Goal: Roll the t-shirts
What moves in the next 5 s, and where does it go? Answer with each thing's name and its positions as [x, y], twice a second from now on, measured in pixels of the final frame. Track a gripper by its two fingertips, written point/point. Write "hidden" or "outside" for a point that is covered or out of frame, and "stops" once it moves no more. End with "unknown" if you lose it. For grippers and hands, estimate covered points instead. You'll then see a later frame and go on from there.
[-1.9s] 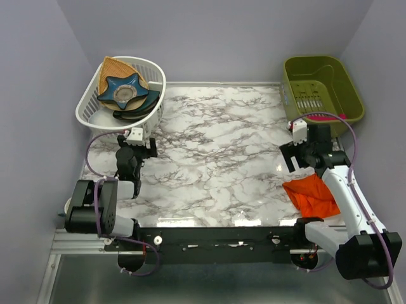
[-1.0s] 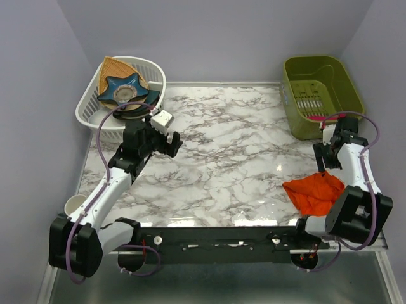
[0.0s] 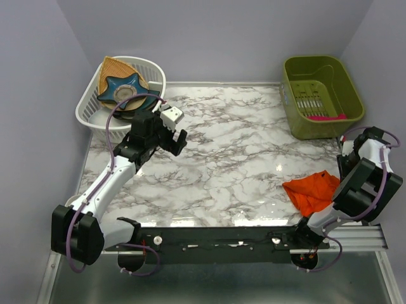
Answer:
orange t-shirt: [313, 194] [311, 180] [294, 144] [255, 106] [233, 139] [246, 138] [258, 138] [259, 137] [259, 137] [249, 145] [229, 163]
robot's left gripper: [170, 130]/[186, 142] [170, 131]/[186, 144] [154, 127]/[173, 136] [139, 119]/[161, 126] [165, 132]/[182, 144] [202, 160]/[208, 174] [214, 167]/[216, 172] [214, 167]/[216, 172] [214, 172]/[215, 172] [197, 141]/[197, 141] [175, 126]/[175, 126]
robot's right gripper: [342, 186]/[349, 186] [347, 183]/[347, 183] [302, 98]/[302, 98] [292, 32]/[292, 32] [256, 99]/[256, 99] [271, 90]/[271, 90] [282, 90]/[282, 90] [281, 91]/[281, 91] [281, 91]/[281, 91] [278, 101]/[278, 101] [291, 135]/[291, 135]

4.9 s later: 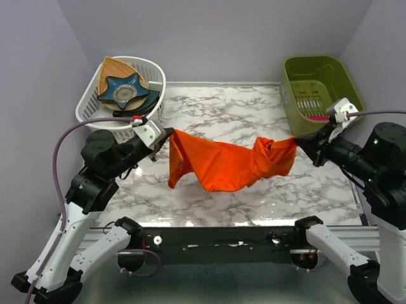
orange t-shirt: [230, 161] [228, 171] [227, 181] [226, 186] [226, 186] [226, 186] [226, 186] [220, 174] [218, 168] stops
robot's left gripper: [174, 129]/[174, 129] [177, 139]/[182, 142] [177, 135]/[185, 141] [168, 136]/[177, 142] [165, 136]/[174, 141] [165, 135]/[174, 140] [164, 135]/[173, 140] [162, 141]/[176, 151] [164, 144]/[177, 156] stops
robot's right gripper: [294, 135]/[294, 135] [264, 149]/[278, 146] [264, 168]/[268, 162] [258, 176]/[262, 172] [257, 180]/[260, 177] [255, 180]/[257, 179] [255, 180]/[255, 180] [257, 148]/[257, 148] [257, 158]/[257, 158] [253, 168]/[256, 167] [254, 167]/[258, 166]

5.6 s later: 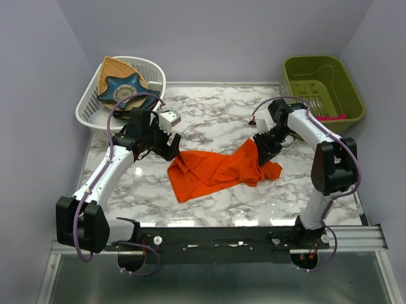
orange t-shirt: [219, 170] [222, 169] [224, 167] [227, 166] [227, 166] [223, 163] [230, 163] [226, 164] stops
robot's left gripper: [167, 142]/[180, 152] [167, 142]/[180, 153] [174, 147]/[185, 160] [180, 160]/[188, 177] [180, 160]/[183, 166] [182, 149]/[182, 149] [186, 149]/[186, 149] [183, 126]/[188, 131] [180, 156]/[188, 159] [183, 151]/[190, 152] [187, 150]/[187, 150]
robot's right gripper: [259, 165]/[262, 164] [259, 163]/[259, 163] [259, 116]/[259, 116] [255, 121]/[255, 121] [255, 121]/[255, 121] [267, 123]/[267, 123] [274, 106]/[274, 106] [271, 103]/[271, 103] [270, 118]/[270, 118] stops

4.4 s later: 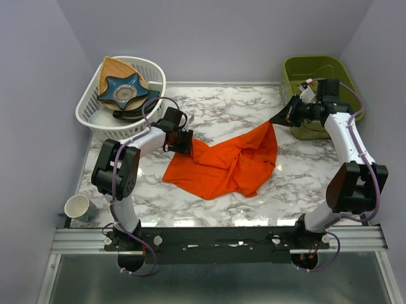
orange t-shirt: [226, 165] [226, 165] [227, 163] [226, 164] [226, 169] [227, 179] stops
robot's left gripper: [182, 152]/[190, 153] [186, 150]/[187, 150] [186, 140]/[186, 140] [169, 132]/[169, 132] [169, 143]/[169, 143] [176, 144]/[183, 147] [162, 167]/[171, 165] [172, 161]/[177, 160] [180, 161]/[181, 161] [187, 143]/[194, 145] [170, 158]/[179, 159]
robot's right gripper: [271, 121]/[271, 121] [270, 121]/[270, 121] [273, 114]/[273, 114] [289, 103]/[289, 103] [288, 114]/[288, 114] [275, 120]/[275, 120] [273, 129]/[273, 129] [273, 128]/[273, 128] stops

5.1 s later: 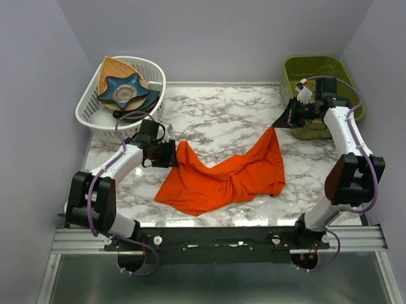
orange t-shirt: [226, 179] [226, 179] [226, 178] [229, 171] [220, 137] [226, 121] [215, 160] [219, 193] [223, 193] [223, 171] [223, 169]
robot's left gripper: [169, 166]/[178, 165] [175, 161]/[181, 160] [179, 162]/[182, 161] [180, 153]/[180, 153] [146, 106]/[146, 106] [109, 89]/[109, 89] [48, 99]/[48, 99] [123, 102]/[123, 102] [161, 136]/[161, 136] [159, 117]/[159, 117] [158, 116]/[158, 116]
robot's right gripper: [274, 125]/[274, 125] [274, 129]/[274, 129] [275, 129]/[275, 129] [278, 121]/[278, 121] [320, 72]/[320, 72] [353, 75]/[353, 75] outside [347, 84]/[347, 84] [270, 114]/[270, 114] [271, 95]/[271, 95] [264, 103]/[264, 103]

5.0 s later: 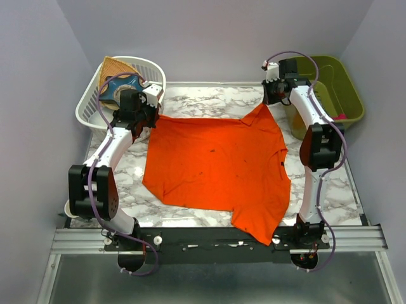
orange t-shirt: [223, 168] [222, 171] [221, 174] [221, 178] [221, 179] [221, 181] [221, 182] [221, 184] [221, 184] [221, 184] [218, 184]
robot's left gripper: [158, 116]/[158, 116] [158, 121]/[158, 121] [152, 124]/[152, 124] [151, 127]/[151, 127] [151, 132]/[151, 132] [150, 148]/[150, 148] [147, 154]/[147, 154] [144, 163]/[146, 165] [158, 143]/[160, 145] [162, 144]/[163, 146] [151, 154]/[152, 155]
robot's right gripper: [264, 103]/[264, 103] [272, 113]/[272, 113] [275, 133]/[275, 133] [276, 144]/[276, 144] [281, 147]/[281, 147] [278, 161]/[278, 161] [277, 174]/[277, 174] [273, 176]/[282, 181] [282, 139]/[289, 140] [283, 145]/[289, 145] [280, 150]/[286, 149]

